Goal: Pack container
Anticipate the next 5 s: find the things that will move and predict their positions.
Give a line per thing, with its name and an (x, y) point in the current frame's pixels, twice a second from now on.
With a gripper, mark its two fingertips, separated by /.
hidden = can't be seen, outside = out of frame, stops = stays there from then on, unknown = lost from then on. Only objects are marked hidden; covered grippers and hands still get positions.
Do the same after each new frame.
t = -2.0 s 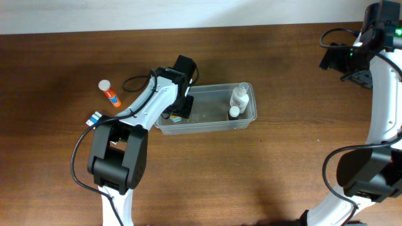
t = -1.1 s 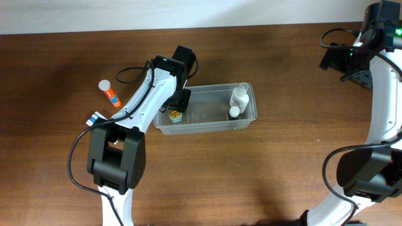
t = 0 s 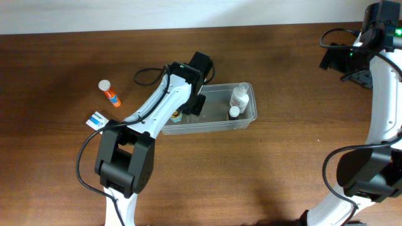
small jar with gold lid: (175, 115) (171, 112) (165, 107) stops
robot's left gripper: (186, 109)/(186, 109) (178, 112)/(178, 112) (173, 106)/(173, 106) (174, 97)/(178, 98) (125, 71)/(157, 75) (82, 77)/(116, 72) (89, 82)/(120, 75) (99, 90)/(124, 84) (104, 89)/(120, 85) (103, 87)/(121, 82) (104, 86)/(112, 84)

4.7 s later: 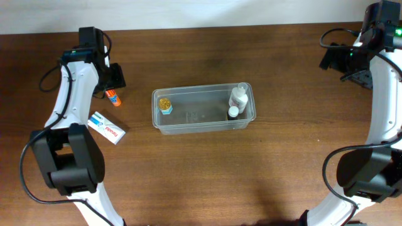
orange tube with white cap: (110, 94) (110, 94) (111, 94) (123, 88) (156, 94) (162, 101) (168, 109) stops
robot's left gripper: (102, 87)/(120, 82) (105, 86)/(112, 84) (105, 90)/(112, 88) (115, 74)/(123, 74) (156, 85)/(164, 88) (164, 93)/(172, 96) (168, 99)/(175, 102) stops

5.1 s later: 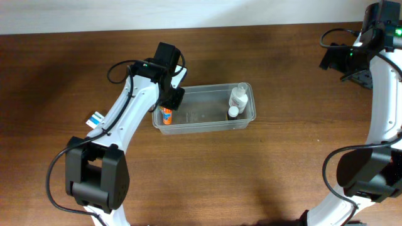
orange tube with white cap: (167, 109) (167, 108) (178, 109) (178, 102) (178, 97) (178, 97) (177, 99) (176, 97) stops
robot's left gripper: (166, 100)/(173, 102) (166, 98)/(173, 101) (176, 100)/(183, 103) (179, 92)/(186, 95) (176, 89)/(183, 92) (176, 89)/(183, 92) (174, 92)/(181, 94) (173, 91)/(180, 92) (173, 90)/(181, 91) (166, 89)/(186, 91) (163, 87)/(186, 89)

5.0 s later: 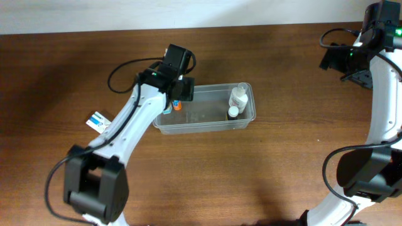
robot's left gripper: (163, 87)/(186, 89) (111, 104)/(147, 101) (83, 118)/(114, 106) (92, 136)/(113, 114) (99, 138)/(118, 116) (103, 145)/(123, 125) (90, 121)/(116, 103) (86, 133)/(110, 115) (94, 138)/(113, 117) (101, 137)/(113, 124) (102, 132)/(111, 124)

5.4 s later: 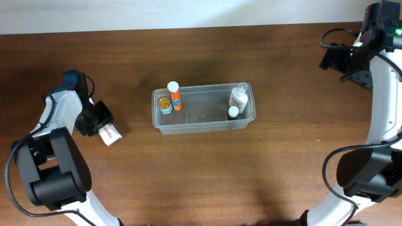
white Panadol box: (104, 127) (116, 102) (139, 91) (176, 98) (192, 103) (195, 108) (198, 114) (201, 120) stops
robot's left gripper: (100, 131)/(110, 124) (101, 105)/(114, 100) (135, 78)/(149, 80) (182, 89)/(192, 100) (191, 94)/(197, 107) (195, 99)/(197, 113) (198, 104)/(199, 117) (197, 102)/(198, 119) (199, 95)/(202, 117) (196, 74)/(214, 104) (182, 66)/(209, 92)

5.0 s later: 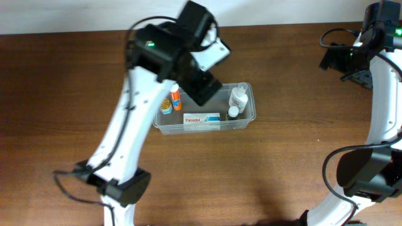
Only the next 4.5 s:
robot's left gripper: (186, 67)/(211, 94) (95, 64)/(144, 89) (70, 94)/(119, 104) (97, 138)/(135, 144) (105, 145)/(140, 150) stops
robot's right gripper: (324, 66)/(355, 81) (324, 66)/(355, 81) (324, 66)/(355, 81) (324, 66)/(355, 81) (324, 66)/(355, 81) (324, 66)/(355, 81) (324, 66)/(355, 81) (324, 66)/(354, 80) (296, 34)/(334, 42) (297, 62)/(339, 58)

